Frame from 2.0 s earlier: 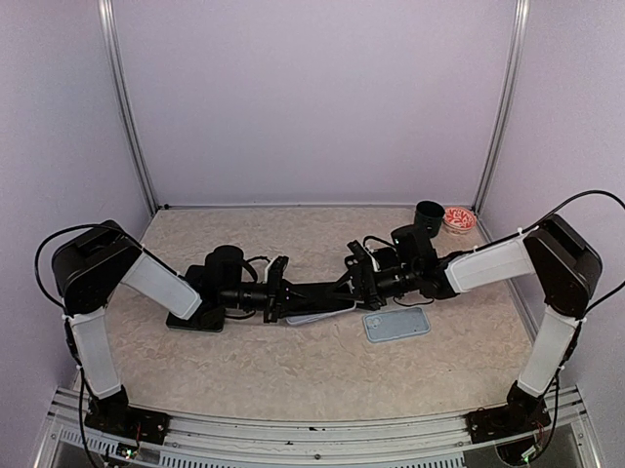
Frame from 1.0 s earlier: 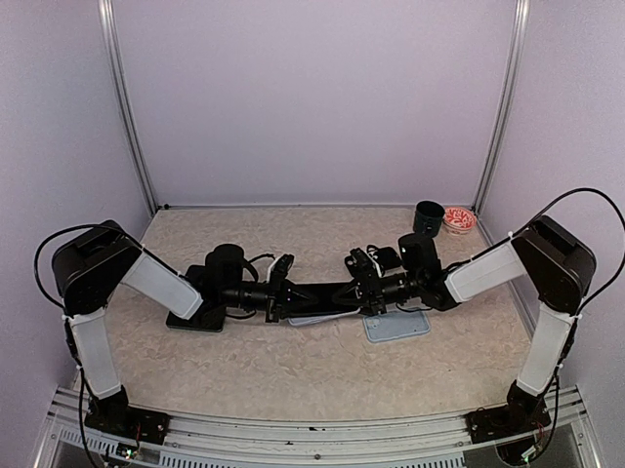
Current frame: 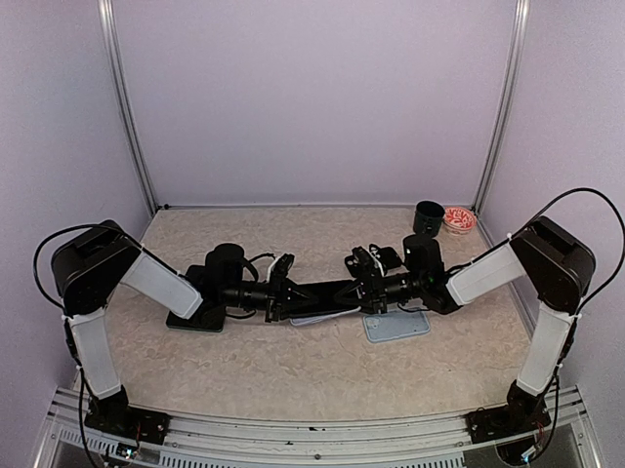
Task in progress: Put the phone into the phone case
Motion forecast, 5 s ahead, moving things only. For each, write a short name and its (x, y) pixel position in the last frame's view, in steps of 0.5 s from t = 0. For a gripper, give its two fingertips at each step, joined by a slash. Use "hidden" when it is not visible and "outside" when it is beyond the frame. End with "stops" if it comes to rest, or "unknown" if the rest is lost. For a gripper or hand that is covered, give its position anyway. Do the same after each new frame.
pale lavender phone case: (323, 303) (322, 302) (321, 300) (323, 299) (325, 298) (325, 299) (325, 299) (325, 297) (325, 293) stops
robot's left gripper: (316, 305)/(317, 301) (313, 303)/(315, 298) (311, 302)/(313, 296) (305, 299)/(308, 293) (298, 298)/(301, 292) (286, 295)/(290, 288) (282, 298)/(286, 290) (287, 295)/(290, 285) (290, 299)/(293, 285) (299, 298)/(300, 289) (300, 296)/(300, 292)
robot's right gripper: (335, 299)/(337, 303) (336, 297)/(337, 301) (337, 295)/(337, 298) (340, 294)/(340, 297) (341, 295)/(342, 298) (342, 296)/(342, 298) (342, 296)/(343, 299) (343, 293)/(343, 296) stops

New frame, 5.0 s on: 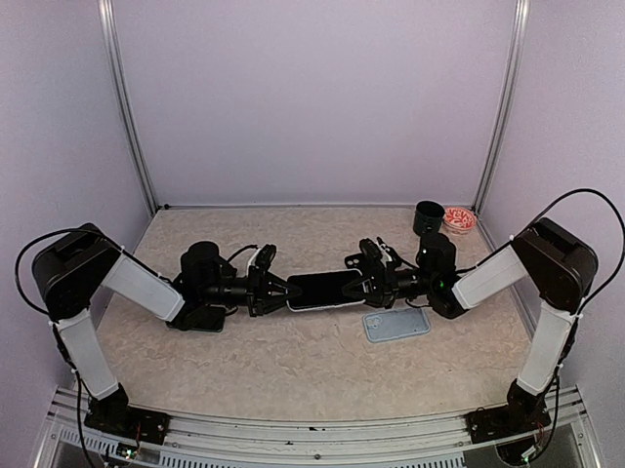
robot's left gripper: (300, 296)/(300, 293) (301, 297)/(302, 294) (301, 289)/(302, 287) (304, 288)/(305, 287) (301, 286)/(302, 286) (293, 289)/(297, 285) (292, 281)/(296, 275) (296, 279)/(298, 278) (295, 279)/(298, 278) (273, 265)/(278, 262) (285, 287)/(291, 284)

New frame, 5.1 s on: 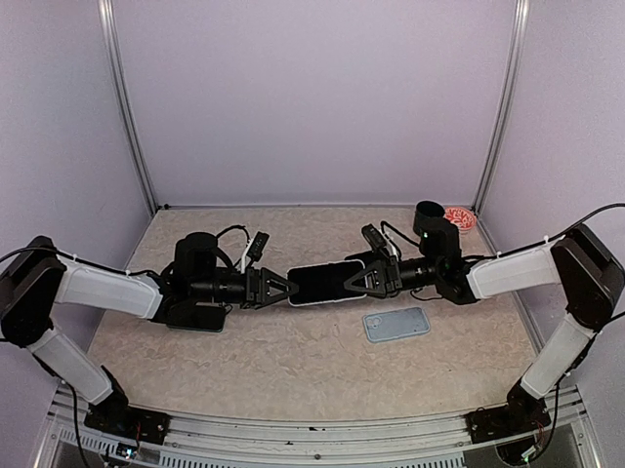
black-screened smartphone: (327, 282) (328, 282) (329, 283) (330, 281) (330, 275) (326, 266) (315, 249) (315, 237) (314, 235) (317, 238) (320, 241)
pale lavender phone case: (327, 283) (328, 283) (329, 284) (330, 282) (330, 276) (326, 267) (315, 251) (315, 239) (314, 237) (317, 240) (320, 243)
robot's left gripper: (291, 292)/(297, 288) (300, 297)/(303, 294) (303, 300)/(304, 298) (299, 296)/(304, 292) (278, 275)/(290, 266) (259, 266)/(277, 257) (254, 278)/(273, 268) (252, 278)/(270, 267) (250, 281)/(267, 270) stops
robot's right gripper: (345, 286)/(345, 287) (345, 286)/(345, 287) (348, 287)/(348, 288) (349, 284)/(349, 285) (351, 281)/(351, 282) (343, 269)/(344, 270) (326, 249)/(328, 251) (326, 237)/(327, 239) (324, 238)/(326, 241) (328, 240)/(330, 243) (331, 241)/(333, 244)

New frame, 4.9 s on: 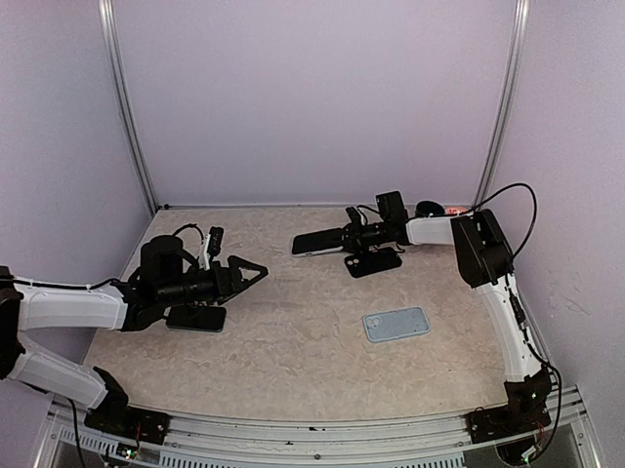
robot's left gripper: (248, 282)/(265, 271) (250, 284)/(267, 271) (252, 284)/(268, 271) (253, 288)/(269, 274) (252, 292)/(268, 278) (253, 293)/(269, 279) (253, 293)/(269, 279) (253, 293)/(269, 278) (253, 293)/(269, 279) (249, 288)/(268, 276) (233, 278)/(258, 268)
robot's right gripper: (331, 242)/(332, 244) (333, 239)/(336, 245) (336, 240)/(343, 250) (339, 239)/(348, 248) (338, 228)/(346, 237) (343, 235)/(353, 243) (346, 241)/(357, 249) (339, 242)/(350, 250) (337, 244)/(349, 251) (356, 233)/(376, 237) (379, 256)/(401, 257)

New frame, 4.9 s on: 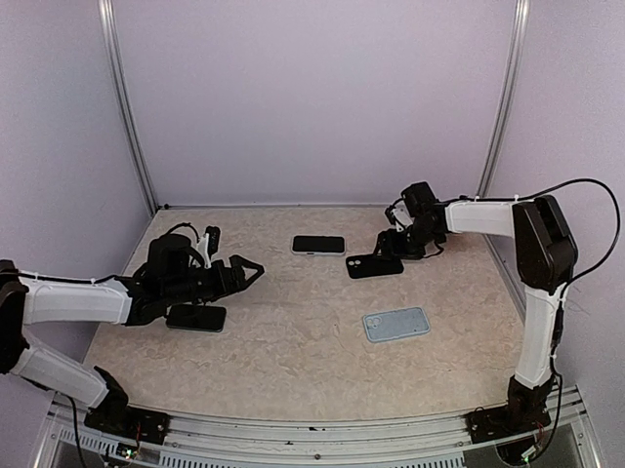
black phone case: (374, 265) (374, 265) (374, 265) (374, 265) (374, 265) (370, 268) (359, 276) (348, 283) (341, 288) (337, 290) (333, 292)
robot's left gripper: (238, 280)/(261, 269) (210, 283)/(240, 272) (188, 293)/(218, 277) (180, 296)/(209, 278) (179, 300)/(208, 281) (179, 303)/(207, 283) (182, 302)/(209, 283) (183, 306)/(210, 286) (173, 305)/(200, 284) (161, 309)/(189, 288) (162, 316)/(190, 296)
robot's right gripper: (376, 256)/(397, 256) (388, 254)/(410, 255) (390, 258)/(410, 258) (395, 259)/(405, 259) (399, 259)/(402, 259) (399, 260)/(400, 260) (389, 266)/(389, 266) (378, 270)/(379, 270) (362, 288)/(366, 287) (356, 277)/(373, 275) (346, 271)/(366, 269)

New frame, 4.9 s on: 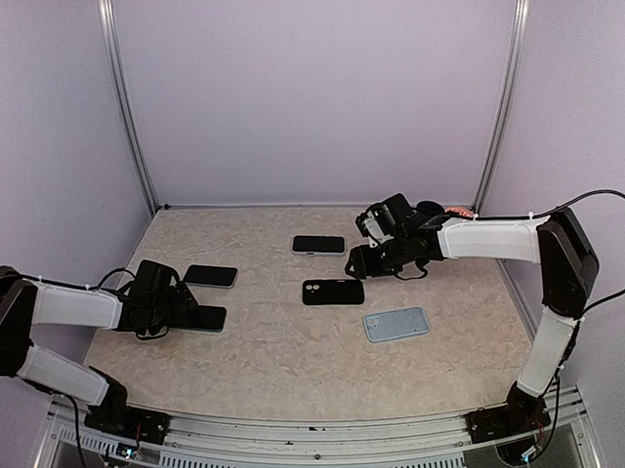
black smartphone with teal edge: (196, 318) (202, 316) (208, 315) (218, 314) (227, 317) (229, 318) stops
robot's left gripper: (162, 317)/(190, 296) (167, 311)/(195, 292) (175, 305)/(202, 286) (196, 297)/(224, 279) (207, 296)/(236, 280) (209, 297)/(238, 281) (209, 297)/(238, 281) (208, 298)/(237, 281) stops
robot's right gripper: (346, 271)/(367, 269) (342, 272)/(363, 270) (336, 270)/(357, 267) (329, 271)/(344, 261) (324, 278)/(334, 267) (324, 283)/(330, 276) (326, 281)/(327, 281) (342, 279)/(342, 278) (351, 287)/(352, 287) (346, 284)/(362, 284) (344, 305)/(360, 304)

